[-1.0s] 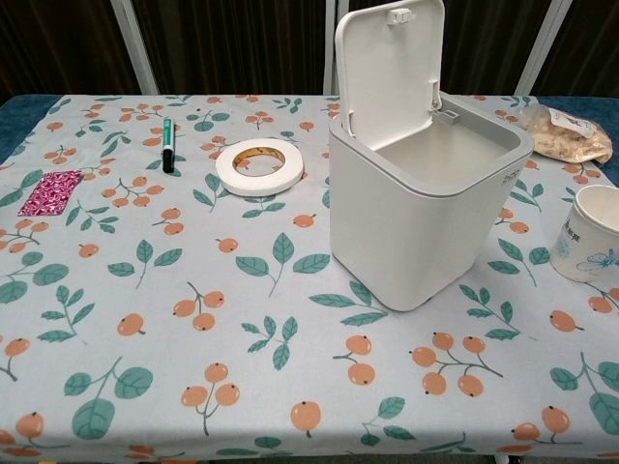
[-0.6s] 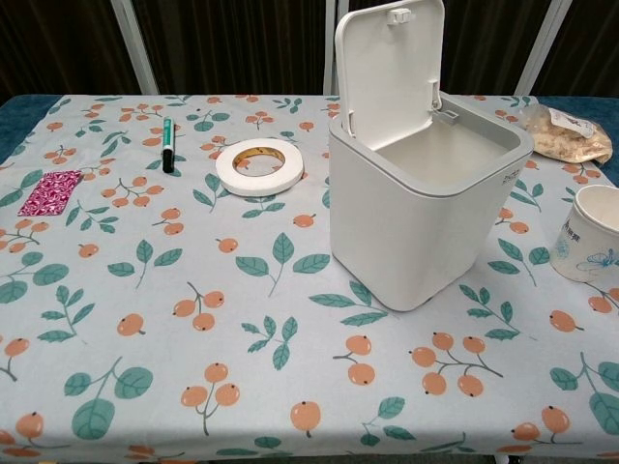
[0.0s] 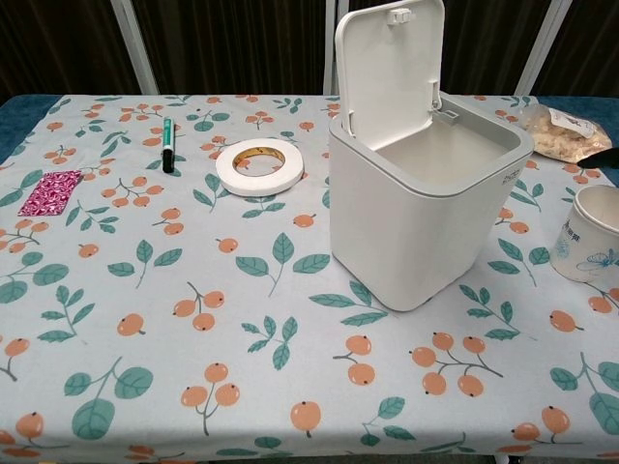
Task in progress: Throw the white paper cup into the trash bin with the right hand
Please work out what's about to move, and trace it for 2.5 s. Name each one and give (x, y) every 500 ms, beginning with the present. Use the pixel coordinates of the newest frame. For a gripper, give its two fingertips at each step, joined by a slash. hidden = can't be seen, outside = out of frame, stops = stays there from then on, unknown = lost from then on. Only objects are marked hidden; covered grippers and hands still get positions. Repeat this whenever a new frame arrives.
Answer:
white paper cup: (591, 234) (588, 229) (599, 204) (597, 103) (538, 41) hidden
black robot gripper: (577, 164)/(617, 242) (563, 179)/(605, 255) (588, 191)/(613, 246) outside (542, 14)/(562, 45) outside

